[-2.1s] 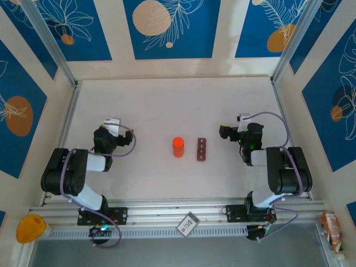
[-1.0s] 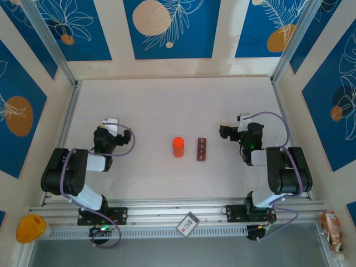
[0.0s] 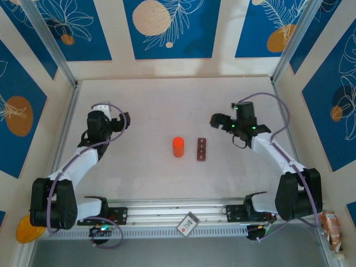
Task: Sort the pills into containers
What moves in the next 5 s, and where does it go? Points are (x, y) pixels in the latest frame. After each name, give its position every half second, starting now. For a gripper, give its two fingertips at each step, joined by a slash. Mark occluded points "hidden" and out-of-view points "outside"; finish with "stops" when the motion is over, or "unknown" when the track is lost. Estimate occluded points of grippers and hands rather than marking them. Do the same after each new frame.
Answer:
orange pill bottle: (178, 147) (178, 147) (178, 147) (176, 145) (176, 141) (176, 127) (178, 117) stops
robot's left gripper: (107, 117)/(125, 114) (120, 118)/(138, 116) (122, 120)/(140, 118) (122, 120)/(140, 118) (122, 120)/(140, 118) (122, 120)/(140, 118) (122, 120)/(140, 117) (122, 122)/(140, 119) (125, 126)/(142, 122) (128, 127)/(144, 123) (129, 127)/(145, 123)
robot's right gripper: (214, 120)/(231, 125) (186, 162)/(203, 156) (177, 168)/(190, 164) (176, 159)/(186, 156) (176, 151)/(186, 150) (174, 137)/(184, 137) (172, 124)/(184, 125) (181, 128)/(196, 129) (197, 148)/(214, 152) (190, 157)/(206, 159) (170, 158)/(186, 157)

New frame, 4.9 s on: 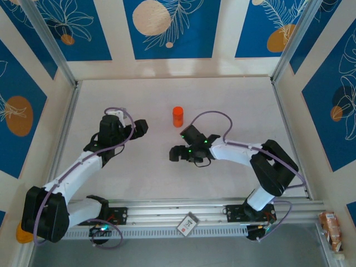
dark red pill organizer: hidden (196, 147) (196, 147) (192, 149) (176, 156) (173, 158) (170, 159) (172, 156) (178, 150) (179, 149) (177, 147)
robot's right gripper: (173, 157)/(189, 158) (171, 144)/(187, 143) (195, 133)/(210, 137) (188, 138)/(203, 141) (170, 156)/(185, 156) (171, 157)/(185, 151) (169, 166)/(179, 154) (174, 161)/(180, 154) (178, 158)/(188, 153) (178, 157)/(187, 153) (179, 155)/(185, 152)

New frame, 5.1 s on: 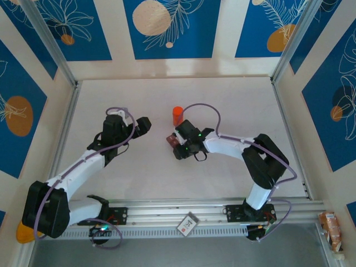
dark red pill organizer: (176, 146) (176, 143) (176, 139) (176, 136) (175, 136) (175, 136) (175, 136) (176, 135) (176, 137) (173, 146) (168, 152)
robot's left gripper: (134, 128)/(149, 121) (152, 127)/(163, 121) (161, 127)/(171, 121) (164, 126)/(174, 120) (165, 127)/(175, 121) (165, 126)/(176, 120) (169, 123)/(179, 117) (171, 122)/(181, 116) (171, 123)/(182, 118) (149, 124)/(163, 118) (145, 127)/(159, 120)
robot's right gripper: (178, 154)/(184, 151) (175, 142)/(181, 140) (173, 142)/(179, 141) (173, 142)/(179, 141) (172, 143)/(178, 142) (172, 143)/(178, 142) (172, 143)/(178, 141) (172, 142)/(178, 141) (173, 144)/(179, 143) (174, 155)/(180, 153) (171, 162)/(176, 158)

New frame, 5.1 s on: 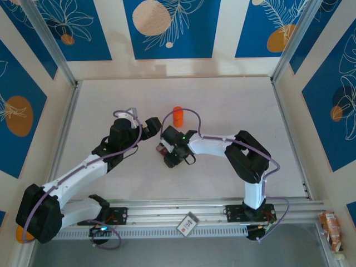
dark red pill organizer: (167, 154) (167, 153) (170, 149) (170, 149) (170, 149) (170, 149) (171, 148) (174, 147) (177, 146) (183, 145) (186, 144)
robot's left gripper: (145, 127)/(158, 120) (144, 126)/(158, 120) (144, 126)/(158, 120) (141, 129)/(156, 123) (140, 133)/(155, 126) (142, 136)/(156, 130) (150, 149)/(165, 143) (158, 152)/(172, 147) (165, 150)/(179, 146) (171, 146)/(186, 142) (175, 144)/(189, 140)
robot's right gripper: (170, 163)/(176, 157) (169, 163)/(180, 155) (181, 154)/(193, 148) (185, 144)/(197, 144) (178, 144)/(189, 146) (178, 145)/(188, 147) (190, 136)/(205, 140) (200, 135)/(214, 142) (202, 137)/(216, 144) (203, 137)/(217, 144) (207, 135)/(221, 143)

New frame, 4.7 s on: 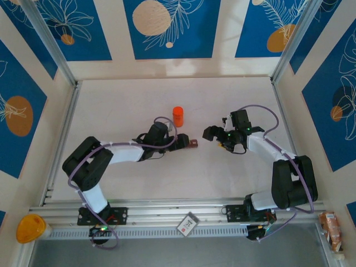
orange pill bottle: (178, 117) (178, 117) (178, 117) (178, 117) (178, 117) (178, 117) (178, 117) (178, 117) (181, 109) (188, 93) (188, 93)
robot's left gripper: (174, 146)/(188, 141) (174, 141)/(189, 138) (162, 130)/(178, 127) (137, 120)/(152, 113) (135, 128)/(147, 120) (137, 126)/(149, 117) (138, 125)/(149, 116) (139, 126)/(150, 117) (143, 121)/(153, 113) (145, 108)/(157, 105) (159, 106)/(171, 116)
robot's right gripper: (204, 137)/(218, 144) (209, 131)/(224, 139) (209, 102)/(224, 108) (182, 102)/(198, 103) (170, 109)/(187, 105) (172, 113)/(187, 109) (172, 115)/(185, 112) (174, 115)/(182, 112) (176, 110)/(185, 108) (187, 86)/(196, 87) (187, 88)/(195, 89)

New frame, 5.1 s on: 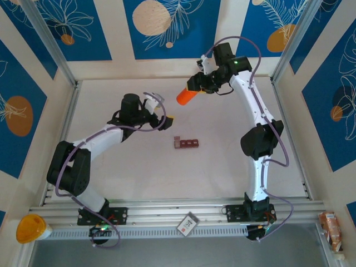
orange pill bottle: (188, 94) (183, 105) (181, 109) (180, 110) (180, 111) (182, 108) (182, 107) stops
robot's left gripper: (162, 106)/(174, 118) (169, 106)/(180, 121) (172, 109)/(180, 121) (177, 112)/(183, 122) (178, 113)/(183, 121) (179, 112)/(183, 119) stops
robot's right gripper: (187, 90)/(195, 91) (182, 103)/(190, 103) (180, 106)/(187, 107) (179, 106)/(185, 107) (180, 106)/(187, 108) (181, 103)/(188, 105) (180, 98)/(190, 103) (186, 91)/(199, 97) (178, 94)/(190, 99) (180, 97)/(187, 100) (179, 96)/(187, 97)

